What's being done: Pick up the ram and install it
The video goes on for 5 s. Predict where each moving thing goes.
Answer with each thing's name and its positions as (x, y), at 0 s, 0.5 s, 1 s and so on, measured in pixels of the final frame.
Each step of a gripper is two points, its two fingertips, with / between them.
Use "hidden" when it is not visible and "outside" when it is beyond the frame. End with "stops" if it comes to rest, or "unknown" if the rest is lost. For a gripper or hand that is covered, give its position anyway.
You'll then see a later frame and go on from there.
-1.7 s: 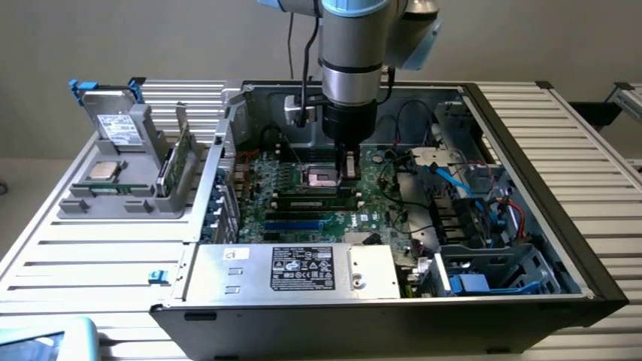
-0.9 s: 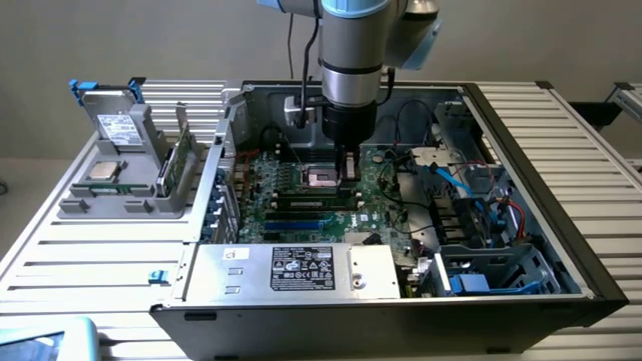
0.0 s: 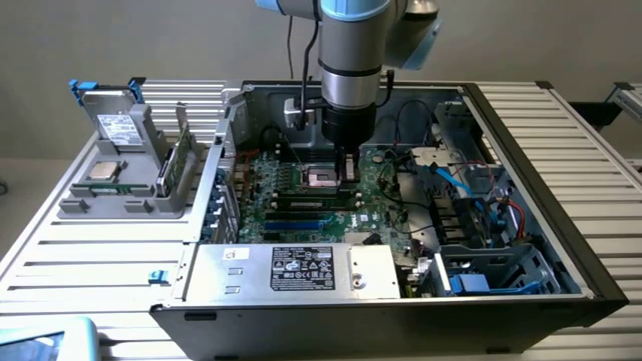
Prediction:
gripper: (343, 196)/(343, 197) (339, 193)/(339, 193) (327, 193)/(327, 193) (315, 193)/(315, 193) (310, 194)/(311, 194) (310, 195)/(310, 196) (311, 196)/(311, 196) (313, 196)/(313, 196) (312, 197)/(312, 198) (313, 196)/(313, 196) (313, 188)/(313, 189)

